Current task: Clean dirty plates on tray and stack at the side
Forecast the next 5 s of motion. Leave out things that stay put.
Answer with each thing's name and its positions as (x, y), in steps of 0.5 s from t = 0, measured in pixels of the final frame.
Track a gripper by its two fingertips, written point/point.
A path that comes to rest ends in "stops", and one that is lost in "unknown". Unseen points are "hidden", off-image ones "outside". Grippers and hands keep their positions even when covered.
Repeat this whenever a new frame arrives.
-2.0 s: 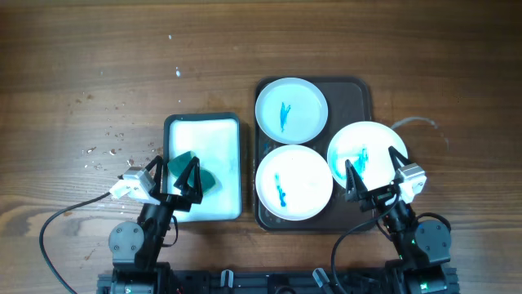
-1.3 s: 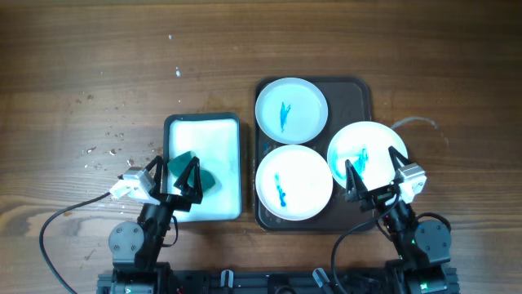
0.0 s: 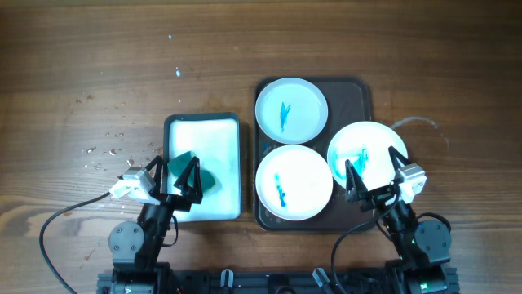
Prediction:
green and yellow sponge: (192, 173) (192, 173) (194, 176) (197, 179) (199, 181) (202, 181) (208, 185) (210, 195) (229, 183) (257, 172) (288, 185)
robot's left gripper: (161, 157)/(195, 159) (177, 158)/(206, 164) (174, 161)/(205, 156) (180, 178)/(203, 167) (203, 181)/(204, 181) (176, 180)/(194, 173) (187, 178)/(211, 168) (201, 177)/(202, 177) (203, 152)/(203, 152) (252, 157)/(252, 157) (283, 175)/(283, 175)
robot's right gripper: (348, 161)/(388, 148) (349, 159)/(384, 150) (348, 180)/(387, 166) (334, 170)/(356, 170) (334, 171)/(355, 172) (334, 173)/(355, 174) (334, 176)/(355, 177) (336, 189)/(356, 191) (322, 191)/(334, 193) (322, 180)/(323, 180) (322, 182)/(322, 182)

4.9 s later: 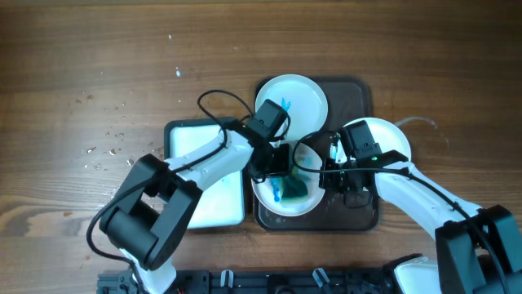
green and yellow sponge: (292, 185) (274, 185) (303, 185) (279, 194) (275, 190) (302, 198) (297, 197) (293, 197) (272, 196) (203, 195) (198, 196)
white plate: (288, 179) (283, 178) (288, 176) (286, 180) (287, 179) (288, 180) (288, 180) (287, 181) (287, 181) (279, 175) (247, 159)
robot's left gripper: (288, 174)/(288, 174) (261, 173)/(262, 173) (304, 175)/(304, 175) (273, 183)/(273, 183) (272, 177)/(272, 177) (308, 186)/(309, 186) (263, 165)/(263, 165) (287, 185)/(287, 185) (267, 183)/(267, 183) (187, 186)/(194, 183) (164, 165)/(205, 149)
robot's right gripper: (323, 181)/(323, 182) (318, 183)/(318, 183) (322, 184)/(323, 184) (321, 185)/(321, 185) (322, 185)/(322, 185) (322, 185)/(322, 185) (322, 184)/(322, 184) (322, 185)/(322, 185) (321, 185)/(321, 185) (323, 191)/(323, 191) (302, 156)/(302, 156)

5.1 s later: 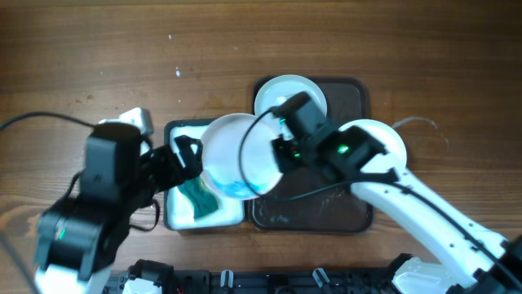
green and yellow sponge: (197, 196) (193, 194) (193, 194) (197, 197) (200, 200) (204, 194) (208, 169) (214, 179) (220, 186) (229, 186) (238, 185)
white plate: (241, 156) (214, 150) (215, 145) (233, 143) (249, 141) (256, 145) (243, 159) (242, 166) (242, 172) stops
robot's left gripper: (157, 161)/(199, 145) (123, 204)/(169, 187) (122, 207)/(168, 190) (138, 209)/(176, 192) (184, 194)/(206, 181) (199, 194)/(199, 194) (201, 156)/(201, 156) (242, 170)/(242, 170) (206, 174)/(206, 174) (239, 177)/(239, 177) (237, 185)/(237, 185)
robot's right gripper: (281, 144)/(281, 144) (249, 140)/(249, 139) (245, 136)/(245, 136) (284, 127)/(284, 127) (290, 136)/(291, 136) (299, 137)/(300, 137) (278, 149)/(278, 149) (278, 153)/(278, 153) (274, 155)/(274, 155) stops

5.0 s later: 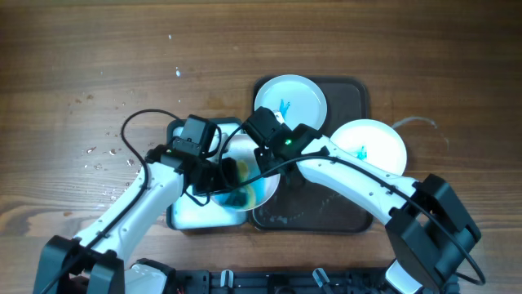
green and yellow sponge: (238, 185) (210, 192) (192, 201) stops
white plate: (242, 172) (251, 168) (243, 155) (220, 149) (222, 150) (225, 150) (225, 150) (240, 147) (310, 139) (379, 136) (409, 131)
robot's left gripper: (237, 185)/(237, 185) (192, 178)/(192, 178) (174, 195)/(200, 183) (130, 197)/(161, 167) stops
robot's right gripper: (276, 158)/(277, 157) (286, 152)/(286, 152) (270, 135)/(270, 134) (232, 137)/(232, 136) (233, 136)/(233, 136) (234, 136)/(234, 136) (234, 136)/(234, 136) (240, 134)/(241, 134) (344, 115)/(344, 115) (413, 162)/(413, 163) (429, 143)/(430, 143)

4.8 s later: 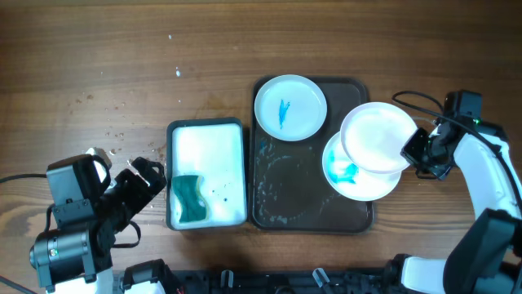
green and yellow sponge: (189, 198) (189, 198) (189, 198) (189, 198) (189, 198) (191, 200) (204, 184) (201, 185) (241, 170) (253, 169) (264, 169)
white plate: (378, 137) (455, 122) (409, 133) stops
white plate with turquoise smear: (362, 163) (361, 163) (349, 168) (348, 168) (348, 168) (348, 168) (348, 168) (347, 168) (333, 168) (325, 170) (318, 172)
dark brown tray: (312, 154) (312, 154) (312, 154) (312, 154) (312, 154) (312, 154) (312, 154) (312, 154) (312, 154) (305, 154) (299, 154)
rectangular basin of soapy water: (206, 174) (206, 174) (206, 174) (206, 174) (206, 174) (206, 174) (207, 174) (207, 174) (207, 174) (200, 172) (193, 170)
robot's left gripper: (130, 198)/(161, 168) (130, 198)/(161, 168) (130, 198)/(161, 168) (127, 189)/(158, 159) (169, 183)/(190, 170) (183, 189)/(196, 183) (197, 167)/(197, 167) (195, 164)/(195, 164) (239, 154)/(239, 154) (250, 162)/(250, 162) (255, 157)/(255, 157)
robot's right gripper: (411, 161)/(411, 161) (485, 148)/(485, 149) (430, 152)/(440, 160) (374, 140)/(389, 144) (332, 156)/(350, 156) (327, 158)/(343, 158) (353, 155)/(377, 164) (376, 170)/(385, 174) (332, 182)/(332, 182) (373, 155)/(382, 159) (359, 172)/(361, 173)

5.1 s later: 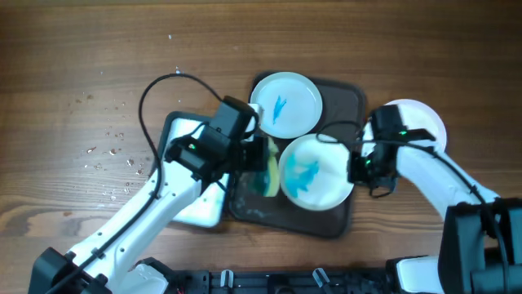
green and yellow sponge: (266, 169) (279, 171) (293, 174) (292, 179) (282, 184) (277, 176) (279, 185) (263, 181) (290, 176) (269, 176) (181, 185)
white plate with turquoise smear: (316, 172) (311, 171) (306, 170) (296, 175) (285, 182) (285, 181) (285, 180) (285, 179) stops
pale blue plate with blue streak: (286, 105) (280, 106) (274, 106) stops
dark brown tray: (298, 154) (292, 155) (287, 155) stops
robot's left gripper: (267, 154)/(267, 154) (302, 168)/(303, 168) (278, 161)/(278, 161) (309, 169)/(309, 169) (290, 170)/(291, 170) (271, 164)/(271, 164) (321, 170)/(321, 170) (260, 165)/(260, 165) (303, 164)/(303, 164) (275, 164)/(275, 164) (165, 167)/(178, 162)
robot's right gripper: (352, 181)/(353, 182) (341, 178)/(343, 179) (341, 178)/(342, 178) (337, 182)/(347, 183) (320, 175)/(329, 176) (320, 184)/(321, 184) stops

